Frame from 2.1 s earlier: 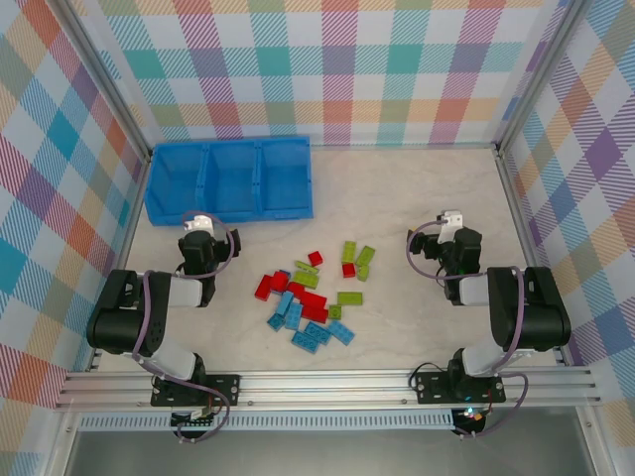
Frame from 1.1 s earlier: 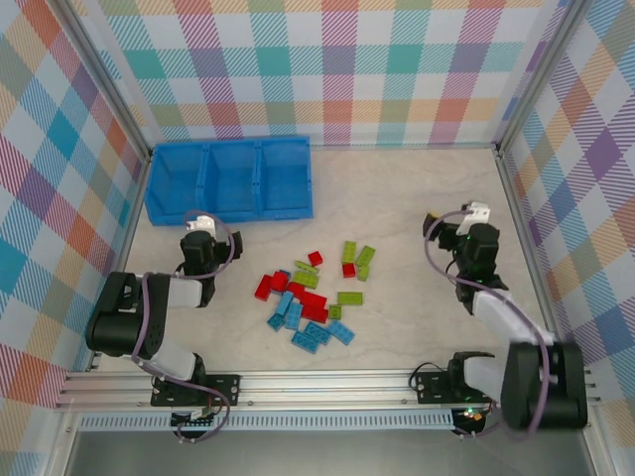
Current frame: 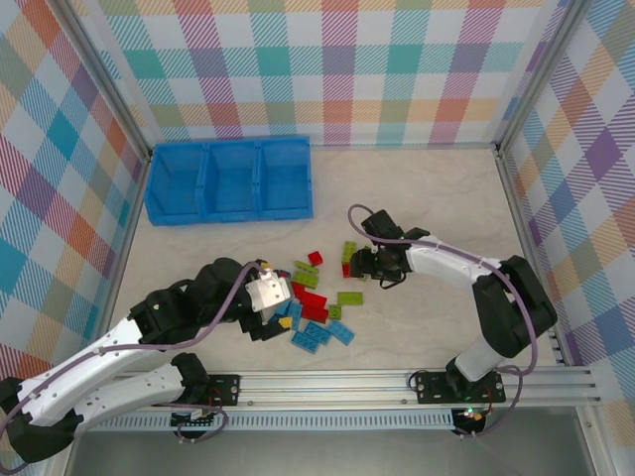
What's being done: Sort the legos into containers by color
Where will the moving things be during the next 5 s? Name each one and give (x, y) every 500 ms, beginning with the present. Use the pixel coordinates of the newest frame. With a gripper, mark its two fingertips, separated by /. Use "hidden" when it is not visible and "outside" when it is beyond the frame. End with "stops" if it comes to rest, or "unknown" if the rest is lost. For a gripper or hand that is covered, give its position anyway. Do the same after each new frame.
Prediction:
small green square brick: (363, 273) hidden hidden hidden (297, 195) stops
small red square brick: (348, 270) (323, 270) stops
red square brick: (280, 281) (280, 281) (280, 281) (280, 281) (280, 281) hidden hidden hidden hidden (188, 202) hidden
robot's left gripper: (275, 275)/(289, 316) (266, 278)/(279, 320) (244, 253)/(269, 288) (223, 243)/(256, 271) (224, 243)/(257, 271) (256, 253)/(289, 271) (265, 272)/(290, 279) (278, 276)/(288, 278) (223, 205)/(233, 203) (175, 184)/(184, 179) (170, 184)/(186, 172)
robot's right gripper: (356, 271)/(378, 274) (361, 272)/(368, 273) (303, 207)/(310, 206) (269, 181)/(276, 179) (278, 188)/(291, 182) (318, 201)/(342, 185) (357, 283)/(386, 268) (360, 286)/(390, 274) (350, 266)/(380, 259) stops

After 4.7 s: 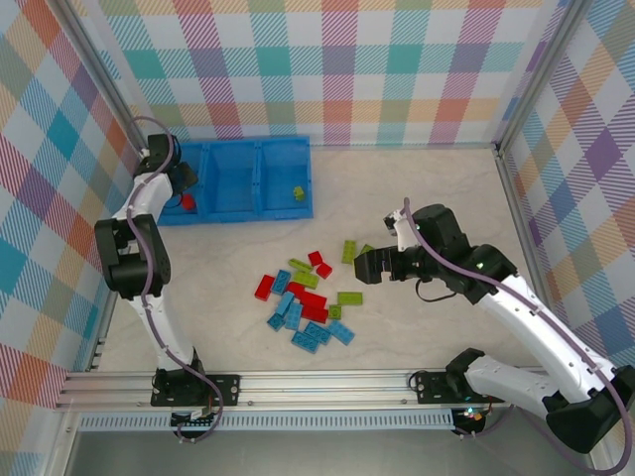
long blue brick: (281, 282) (281, 282) (281, 282) (281, 282) (281, 283) (281, 284) hidden (233, 186) hidden (233, 186) (233, 186)
robot's left gripper: (171, 187)/(186, 178) (211, 191)/(229, 183) (268, 270)/(284, 270) (276, 274)/(292, 276) (278, 274)/(291, 276) (279, 273)/(288, 275) (237, 179)/(247, 177) (217, 171)/(231, 167) (225, 166)/(242, 161) (260, 229)/(283, 259) (270, 271)/(280, 313)
robot's right gripper: (355, 266)/(385, 259) (348, 263)/(378, 258) (344, 263)/(373, 259) (345, 265)/(374, 261) (346, 265)/(375, 261) (346, 265)/(375, 261) (348, 264)/(376, 261) (353, 266)/(382, 262) (361, 252)/(396, 258) (358, 242)/(383, 251) (364, 251)/(376, 256)

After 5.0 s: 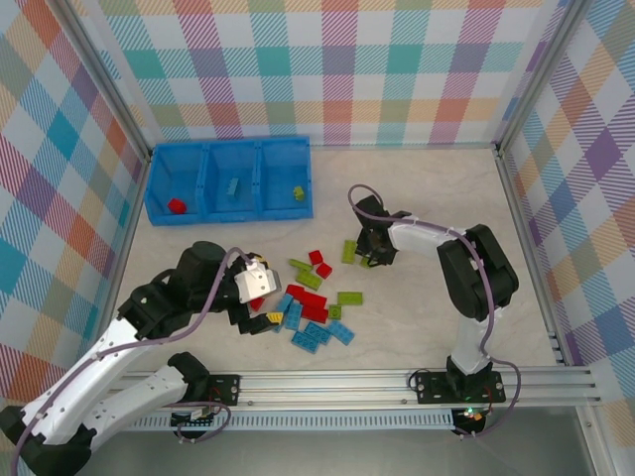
long green brick: (369, 258) (347, 234) (321, 218) (295, 203) (275, 190) stops
long red brick: (257, 297) (257, 297) (257, 297) (257, 297) (257, 297) (257, 297) (258, 297) (258, 297) hidden (181, 188) (187, 179)
robot's left gripper: (270, 271)/(281, 313) (255, 258)/(274, 296) (211, 226)/(248, 247) (211, 227)/(248, 247) (217, 231)/(253, 249) (234, 271)/(266, 277) (248, 294)/(268, 296) (256, 278)/(266, 279) (186, 190)/(196, 186) (159, 183)/(172, 175) (164, 187)/(180, 175)
robot's right gripper: (364, 251)/(376, 256) (340, 226)/(348, 228) (281, 193)/(288, 190) (277, 189)/(291, 183) (284, 196)/(300, 188) (331, 278)/(349, 263) (336, 292)/(356, 281) (339, 287)/(362, 275) (340, 278)/(364, 267) (344, 278)/(368, 268) (344, 262)/(376, 260)

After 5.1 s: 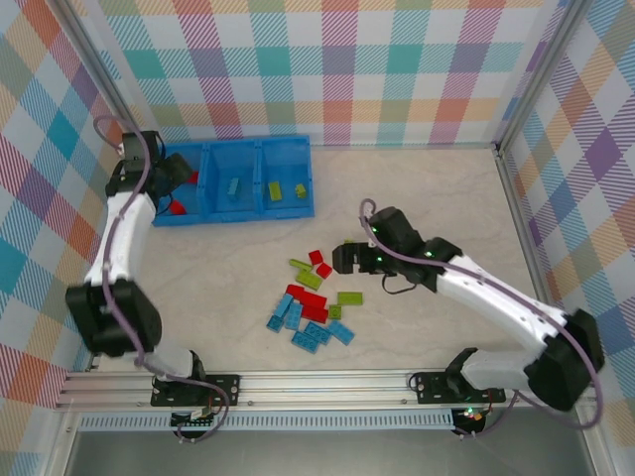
long green brick: (349, 252) (349, 252) (348, 253) hidden hidden (284, 193) (284, 193) (284, 193) (284, 193) (284, 193) hidden
narrow green brick: (301, 266) (301, 266) (301, 266) (301, 266) (301, 266) (301, 266) (301, 266) (301, 266) (301, 267) (295, 227) (296, 187)
robot's left gripper: (165, 181)/(183, 168) (250, 222)/(272, 237) (260, 257)/(283, 288) (204, 240)/(243, 258) (198, 241)/(238, 256) (202, 243)/(241, 257) (241, 260)/(271, 248) (274, 273)/(293, 256) (290, 266)/(294, 262) (283, 220)/(285, 218) (280, 173)/(286, 171)
robot's right gripper: (338, 259)/(369, 257) (336, 241)/(364, 243) (345, 245)/(354, 246) (302, 191)/(310, 189) (275, 181)/(283, 177) (278, 182)/(291, 176) (308, 224)/(334, 207) (332, 275)/(359, 261) (333, 277)/(361, 264) (333, 275)/(361, 264) (338, 273)/(366, 263)

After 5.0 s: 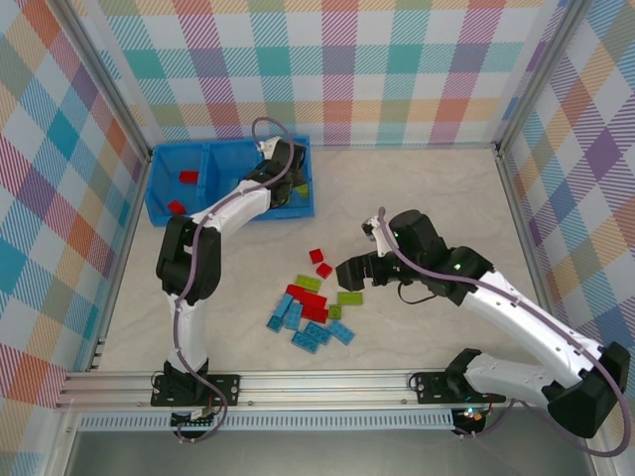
narrow green brick: (296, 187) (279, 204) stops
small red square brick: (316, 256) (316, 256) (316, 256) hidden hidden hidden hidden hidden (180, 194) stops
robot's left gripper: (280, 172)/(286, 171) (261, 173)/(278, 167) (291, 244)/(312, 240) (302, 253)/(326, 248) (309, 255)/(319, 254) (253, 199)/(262, 194) (176, 176)/(184, 170) (174, 196)/(188, 183) (213, 183)/(235, 181) (249, 275)/(262, 311) (246, 266)/(264, 305)
robot's right gripper: (338, 273)/(366, 263) (340, 274)/(368, 265) (339, 270)/(369, 262) (345, 272)/(375, 265) (344, 272)/(375, 265) (340, 277)/(369, 270) (341, 279)/(370, 272) (341, 280)/(370, 273) (313, 297)/(343, 286) (329, 349)/(355, 328) (341, 339)/(348, 333)

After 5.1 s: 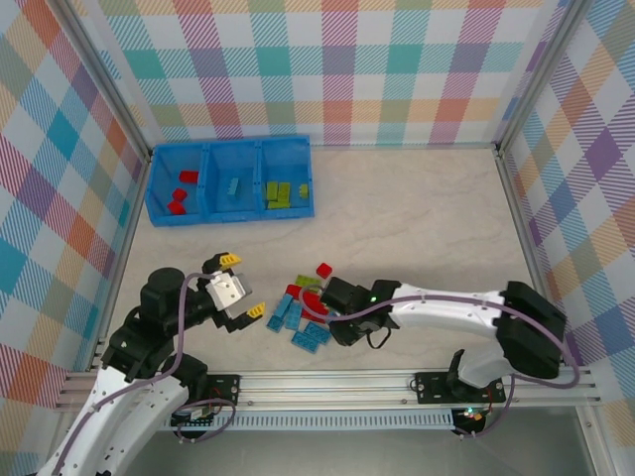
long blue brick: hidden (261, 220) (234, 192) hidden hidden (246, 198) stops
long green brick: (308, 283) (308, 283) (308, 283) (308, 283) (308, 283) (308, 283) (308, 283) (308, 283) hidden hidden (292, 191)
robot's left gripper: (243, 262)/(263, 301) (177, 239)/(221, 250) (144, 247)/(190, 243) (145, 247)/(191, 243) (152, 245)/(198, 243) (211, 235)/(249, 243) (270, 267)/(302, 278) (292, 276)/(320, 288) (297, 277)/(316, 285) (281, 183)/(303, 186) (274, 175)/(298, 176)
robot's right gripper: (339, 334)/(346, 328) (260, 229)/(267, 224) (228, 193)/(234, 189) (232, 203)/(245, 194) (250, 208)/(266, 189) (316, 270)/(333, 238) (361, 310)/(386, 283) (367, 311)/(396, 286) (363, 309)/(391, 285) (346, 290)/(375, 272) (349, 287)/(378, 272)

